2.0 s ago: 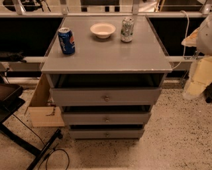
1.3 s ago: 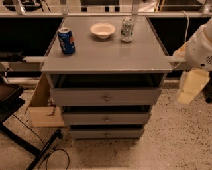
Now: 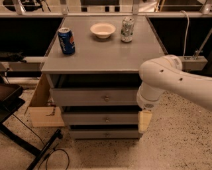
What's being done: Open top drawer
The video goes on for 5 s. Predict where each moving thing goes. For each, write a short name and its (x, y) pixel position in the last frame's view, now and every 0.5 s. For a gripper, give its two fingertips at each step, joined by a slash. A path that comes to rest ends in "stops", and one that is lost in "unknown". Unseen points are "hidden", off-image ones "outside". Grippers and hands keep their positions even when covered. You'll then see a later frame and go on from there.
gray wooden drawer with knob: (106, 89) (106, 89) (106, 89) (106, 89) (106, 89) (106, 89) (106, 90) (106, 93) (106, 94) stops
robot gripper with yellow fingers: (142, 132)/(139, 98) (142, 127)/(138, 94) (141, 123)/(137, 90) (138, 119)/(132, 85) (132, 117)/(128, 85) (130, 110)/(128, 91) (129, 103)/(129, 98) (130, 102)/(129, 98) (130, 104)/(130, 100) (131, 105)/(131, 101) (132, 106)/(131, 102)

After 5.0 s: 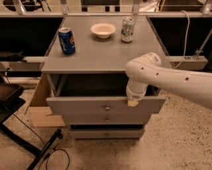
gray wooden drawer with knob: (106, 95) (106, 95) (106, 96) (106, 97) (106, 98) (106, 98) (106, 100) (106, 100) stops
robot gripper with yellow fingers: (132, 106)/(131, 102) (132, 107)/(132, 103) (132, 108)/(132, 104) (133, 109)/(132, 105) (133, 111)/(132, 107) (134, 112)/(133, 108) (134, 115)/(133, 110) (134, 116)/(133, 110) (135, 117)/(133, 111) (135, 118)/(134, 112) (135, 119)/(134, 113)

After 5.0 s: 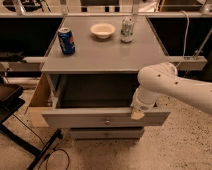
gray wooden drawer with knob: (106, 102) (106, 103) (106, 103) (106, 104) (106, 107) (106, 110) (106, 112) (106, 113) stops
robot gripper with yellow fingers: (135, 119)/(134, 113) (136, 130)/(134, 103) (136, 134)/(134, 99) (137, 134)/(135, 109) (138, 133)/(137, 127) (140, 136)/(139, 130) (142, 139)/(141, 133) (142, 141)/(141, 135) (143, 143)/(142, 137) (144, 146)/(142, 136) (144, 153)/(142, 130)

